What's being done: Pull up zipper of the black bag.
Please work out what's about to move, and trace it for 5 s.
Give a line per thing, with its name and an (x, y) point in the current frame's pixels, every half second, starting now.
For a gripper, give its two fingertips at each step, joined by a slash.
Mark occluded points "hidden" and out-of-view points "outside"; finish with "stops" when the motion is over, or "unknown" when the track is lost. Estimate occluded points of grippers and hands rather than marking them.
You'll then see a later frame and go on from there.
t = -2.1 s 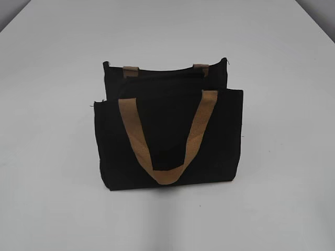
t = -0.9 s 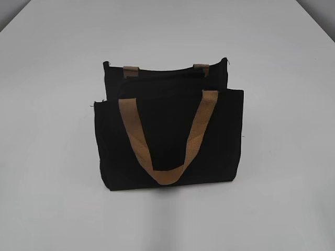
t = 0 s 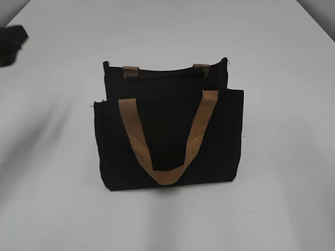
black tote bag with brown handles: (167, 127) (167, 127) (167, 127) (168, 127) (168, 127) (168, 127) (167, 127) (163, 129) (160, 131) (158, 132) (157, 133)
robot's left gripper: (9, 37)/(24, 34) (71, 126)/(82, 129) (87, 132)/(99, 142) (108, 130)/(119, 141) (116, 130)/(117, 130) (94, 115)/(94, 115) (76, 107)/(76, 107) (62, 81)/(63, 81) (56, 59)/(56, 59) (56, 54)/(56, 54) (56, 54)/(56, 54)
robot's right gripper: outside (330, 128)/outside (295, 130)/(323, 111) (296, 130)/(323, 108) (297, 115)/(324, 93) (224, 128)/(241, 96) (134, 114)/(144, 92) (97, 105)/(110, 88) (92, 94)/(105, 81) (93, 101)/(105, 89) (98, 92)/(99, 92)

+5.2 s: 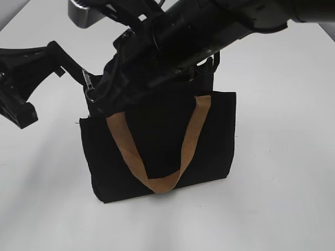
robot's left gripper: (56, 54)/(56, 55) (51, 70)/(52, 70) (46, 89)/(46, 89) (42, 95)/(42, 95) (38, 95)/(40, 95) (9, 81)/(31, 79) (39, 119)/(53, 128) outside (35, 213)/(54, 217) outside outside
robot's right gripper: (99, 94)/(99, 94) (124, 87)/(124, 87) (162, 83)/(162, 83) (227, 64)/(227, 64) (248, 63)/(251, 62) (307, 59)/(332, 53) outside outside stops

